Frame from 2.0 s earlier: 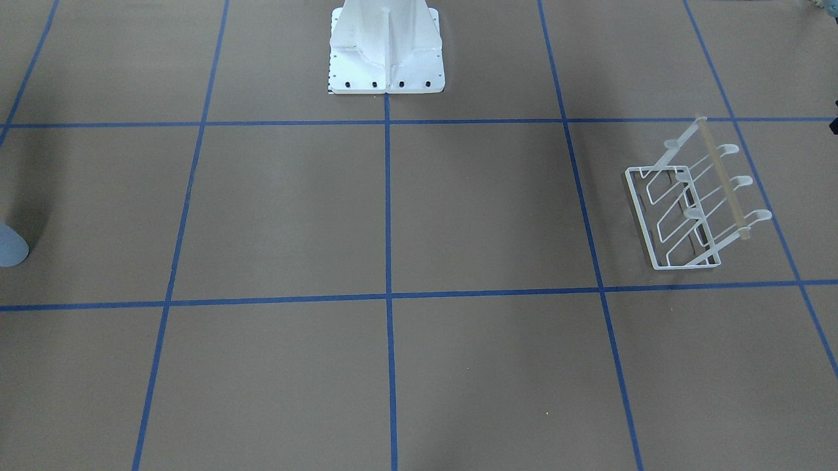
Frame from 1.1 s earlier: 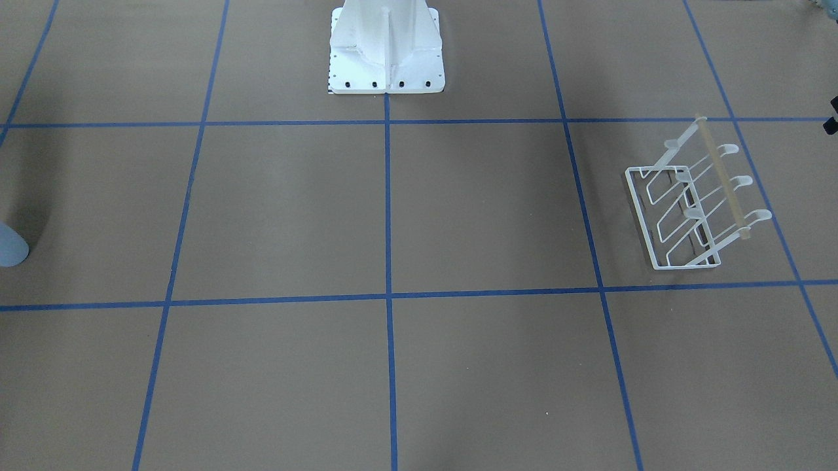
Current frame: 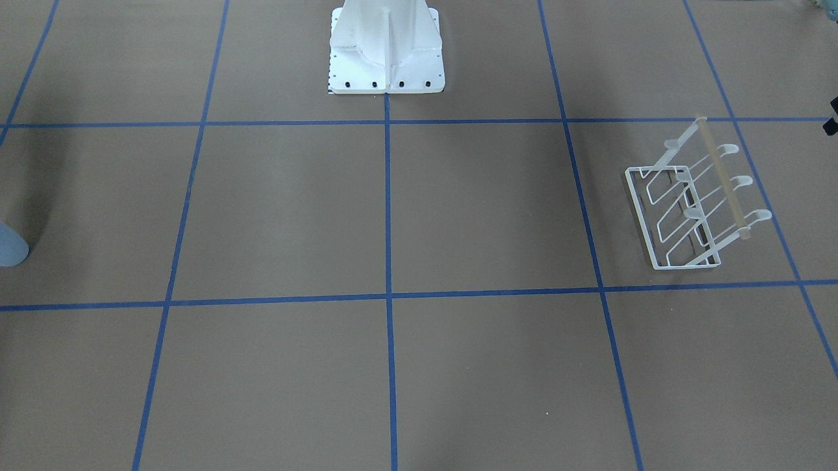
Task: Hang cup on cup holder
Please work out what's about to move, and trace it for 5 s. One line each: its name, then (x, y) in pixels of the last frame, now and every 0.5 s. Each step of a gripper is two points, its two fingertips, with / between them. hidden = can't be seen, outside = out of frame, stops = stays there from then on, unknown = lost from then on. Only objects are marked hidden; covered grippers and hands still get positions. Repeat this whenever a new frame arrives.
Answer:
light blue cup: (5, 243) (5, 243) (5, 243) (5, 243) (5, 243) (5, 243) (15, 238) (52, 217) (90, 196) (140, 174) (226, 148)
robot's left gripper: outside/(828, 132) outside/(828, 133) outside/(825, 133) outside/(825, 132) outside/(825, 132) outside/(824, 132) outside/(824, 131) outside/(823, 132) outside/(793, 141) (793, 172)/(743, 157) (722, 179)/(679, 163)
robot's right gripper: outside outside outside outside outside outside outside outside (44, 199)/(42, 200) (162, 180)/(160, 181) (245, 151)/(244, 152)

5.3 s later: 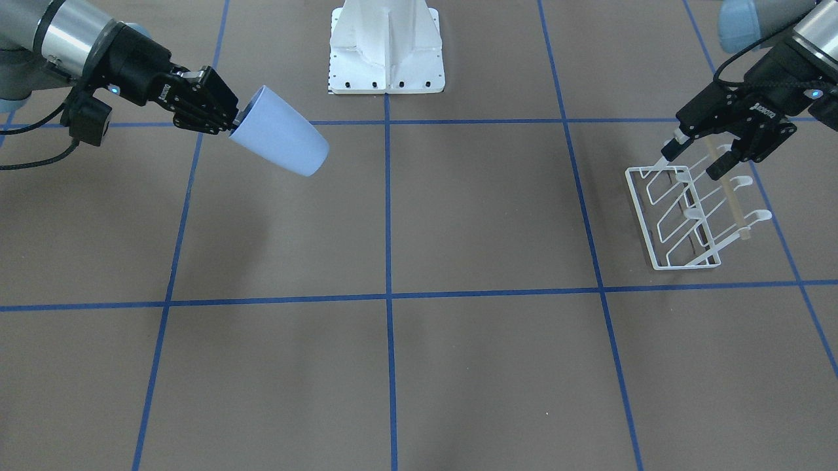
light blue cup: (280, 132) (313, 97) (346, 62) (378, 26) (385, 17) (391, 9) (396, 6) (400, 5) (405, 4) (410, 2) (425, 2)
robot's left gripper: (678, 181)/(642, 161) (582, 170)/(561, 146) (495, 125)/(494, 99) (465, 75)/(482, 46) (448, 47)/(468, 17) (431, 24)/outside (422, 19)/outside (415, 13)/outside (412, 8)/outside (413, 4)/outside (441, 0)/outside
robot's right gripper: (271, 130)/(270, 131) (304, 97)/(303, 98) (342, 65)/(341, 66) (355, 34)/(355, 35) (364, 15)/(364, 17) (372, 14)/(372, 16) (375, 11)/(375, 12) (380, 10)/(379, 12) (382, 6)/(382, 12) outside/(365, 25) outside/(334, 38)

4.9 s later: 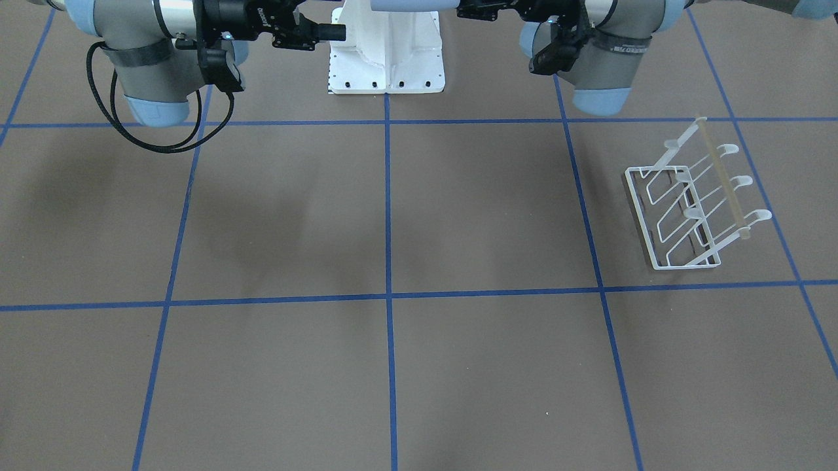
light blue cup: (414, 1) (511, 27) (592, 92) (670, 159) (721, 199) (739, 206) (733, 199) (723, 191) (717, 194) (708, 200) (700, 205)
robot's left gripper: outside (522, 44)/(545, 11) (599, 121)/(604, 92) (692, 180)/(675, 159) (761, 198)/(729, 181) (773, 198)/(736, 190) (777, 185)/(735, 181) (751, 179)/(711, 179) (745, 184)/(706, 185) (729, 190)/(691, 191) (726, 199)/(688, 199)
robot's right gripper: outside/(340, 34) (281, 22)/(290, 63) (205, 88)/(209, 129) (119, 167)/(110, 202) (49, 212)/(22, 240) (24, 224)/outside outside outside outside outside outside

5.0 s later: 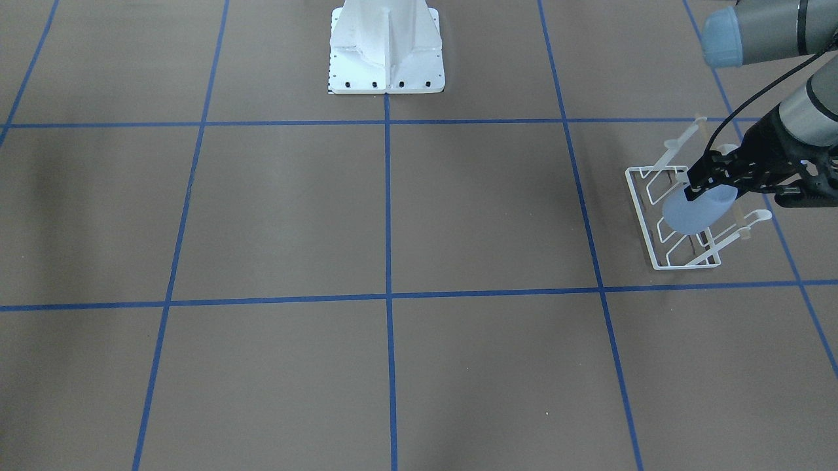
light blue cup: (699, 205) (687, 217) (675, 228) stops
robot's left gripper: (726, 200)/(688, 200) (719, 206)/(682, 206) (723, 209)/(680, 210) (713, 192)/(668, 191) (812, 184)/(759, 176) outside outside outside outside outside outside

